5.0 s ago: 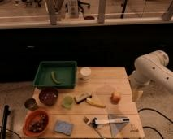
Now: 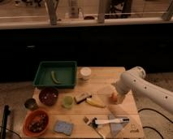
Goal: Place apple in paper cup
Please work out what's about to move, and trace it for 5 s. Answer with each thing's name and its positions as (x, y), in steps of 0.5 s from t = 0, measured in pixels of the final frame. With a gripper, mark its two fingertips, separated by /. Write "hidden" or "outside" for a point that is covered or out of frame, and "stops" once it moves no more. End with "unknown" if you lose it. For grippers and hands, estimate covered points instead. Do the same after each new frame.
red-yellow apple: (116, 98) (116, 98) (116, 98) (116, 98) (116, 98) (116, 98) (116, 97) (117, 95) (117, 94) (118, 93) (118, 92)
robot's right gripper: (117, 103)/(111, 86) (117, 104)/(111, 87) (118, 104)/(112, 88) (118, 104)/(113, 88) (119, 105)/(114, 88) (119, 105)/(114, 88) (117, 102)/(115, 93) (118, 97)/(118, 96) (118, 96)/(117, 95) (118, 94)/(117, 93) (118, 91)/(118, 90)

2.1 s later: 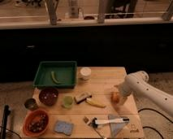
red-yellow apple: (116, 98) (116, 98) (116, 96) (117, 95) (117, 94) (118, 93) (118, 91) (116, 89) (114, 87) (112, 84) (109, 82)
robot's right gripper: (119, 105)/(114, 88) (119, 105)/(114, 89) (117, 101)/(115, 93) (118, 97)/(118, 96) (118, 95)/(117, 94) (118, 93)/(118, 92) (117, 90)/(117, 89) (117, 88)/(116, 87) (117, 85)/(116, 84) (116, 82)/(116, 81) (114, 79)/(114, 78)

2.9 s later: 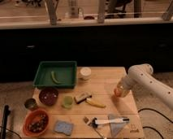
red-yellow apple: (118, 92) (116, 90) (114, 87) (112, 85) (110, 82) (108, 80) (106, 78) (103, 75) (101, 73) (99, 70) (97, 68)
robot's right gripper: (118, 91)/(118, 90) (117, 89)/(116, 88) (116, 86)/(116, 85) (116, 83)/(116, 82) (114, 80)/(114, 79) (112, 77)/(112, 76) (108, 75)/(108, 74) (105, 72)/(105, 71) (100, 69)/(100, 68) (98, 68)/(98, 67) (96, 67)/(96, 66)

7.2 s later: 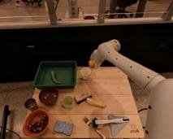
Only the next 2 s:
red-yellow apple: (92, 64) (91, 63) (88, 65) (87, 66) (86, 67)
robot's right gripper: (91, 63)/(91, 62) (89, 62)/(89, 62) (87, 64)/(87, 63) (85, 65)/(85, 64) (84, 66)/(84, 65)

